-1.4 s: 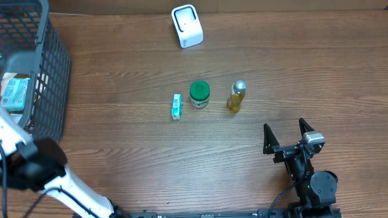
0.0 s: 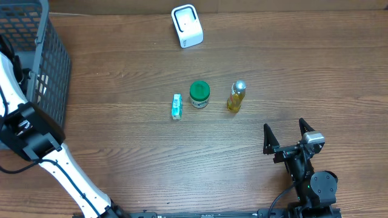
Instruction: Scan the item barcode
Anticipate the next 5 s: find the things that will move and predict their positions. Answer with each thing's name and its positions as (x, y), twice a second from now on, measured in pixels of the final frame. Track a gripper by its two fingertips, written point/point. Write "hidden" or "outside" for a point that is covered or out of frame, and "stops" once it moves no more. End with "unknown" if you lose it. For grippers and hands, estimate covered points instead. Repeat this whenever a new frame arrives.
teal flat packet: hidden hidden hidden (151, 88) (153, 96) (154, 103) stops
robot's left gripper: (22, 95)/(25, 94) outside (77, 59)/(77, 59) (151, 92)/(151, 92) (139, 97)/(162, 97) (146, 103)/(157, 103) (141, 109)/(159, 110) (9, 21)/(58, 8) outside (3, 106)/(37, 98) (19, 120)/(38, 116)

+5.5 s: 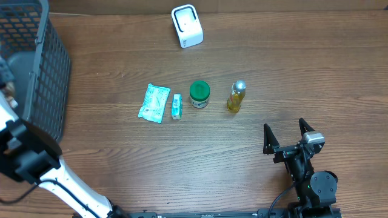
teal flat packet: (155, 104) (155, 104) (155, 104) (155, 104) (155, 104) (155, 104) (155, 104) (155, 104) (155, 104) (158, 103) (163, 102)
beige and brown snack pouch: (5, 94) (2, 94) (10, 99) (15, 102) (15, 103) hidden hidden hidden (132, 91) (137, 95) (144, 103)
robot's left gripper: outside outside (25, 115)/(41, 108) (12, 109)/(39, 100) (14, 114)/(36, 110) (20, 115)/(21, 115) outside (3, 13)/(3, 13) (115, 60)/(115, 60) (127, 91)/(127, 91) (154, 104)/(154, 104)

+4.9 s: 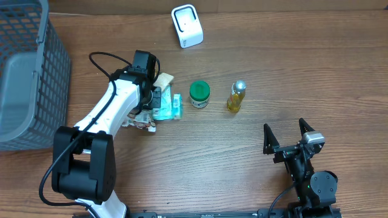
beige and brown snack pouch: (144, 102) (141, 104) (137, 104) (133, 105) stops
robot's left gripper: (149, 103)/(149, 103) (144, 105)/(144, 105) (137, 105)/(140, 104) (123, 89)/(145, 85) (92, 84)/(119, 78) (84, 82)/(114, 73) stops
robot's right gripper: (268, 125)/(299, 120) (267, 125)/(299, 120) (268, 125)/(299, 120) (268, 125)/(299, 120) (268, 125)/(299, 120) (267, 125)/(299, 120) (271, 123)/(304, 118) (298, 78)/(342, 75) (263, 52)/(297, 48) (255, 44)/(286, 44) (235, 67)/(264, 70)

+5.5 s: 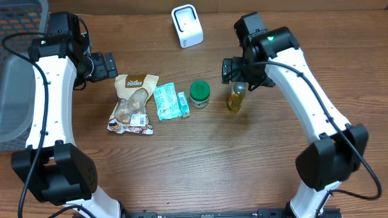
yellow bottle with silver cap: (236, 97) (236, 97) (236, 97) (236, 97) (236, 97) (238, 97) (243, 90) (233, 90) (217, 96) (219, 89) (221, 54)
robot's right gripper: (227, 82)/(257, 83) (228, 90)/(256, 91) (233, 91)/(249, 92) (233, 92)/(249, 93) (232, 92)/(250, 93) (234, 93)/(247, 94) (242, 90)/(251, 92) (238, 88)/(242, 90) (234, 91)/(236, 92) (236, 94)/(238, 93) (230, 45)/(237, 43)

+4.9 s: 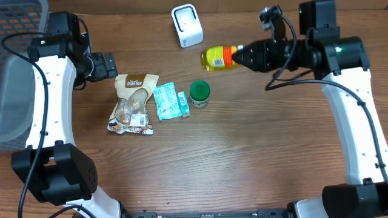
yellow bottle with silver cap: (223, 58) (211, 40) (198, 22) (186, 5) (188, 8) (188, 7) hidden (295, 75) (300, 88) (306, 100) (307, 103)
robot's right gripper: (235, 58)/(241, 56) (189, 23)/(196, 17) (186, 12)/(192, 6) (187, 13)/(192, 7) (189, 19)/(193, 13) (189, 14)/(194, 9) outside (294, 72)/(302, 73) (307, 90)/(315, 91) (296, 93)/(328, 98) (278, 43)/(311, 51)

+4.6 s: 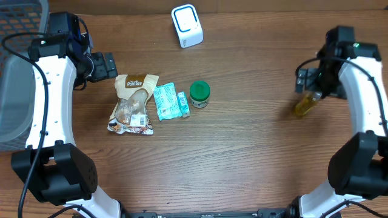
jar with green lid: (199, 94) (199, 94) (199, 94) (200, 95) (203, 97) (215, 101) (227, 101) stops
robot's right gripper: (299, 89)/(331, 93) (257, 45)/(289, 52) (197, 73)/(225, 83) (187, 83)/(214, 92) (196, 91)/(215, 97) (211, 101)/(228, 101) (218, 98)/(238, 94) (214, 83)/(244, 78) (217, 97)/(245, 96) (216, 99)/(242, 101) (218, 100)/(237, 102)

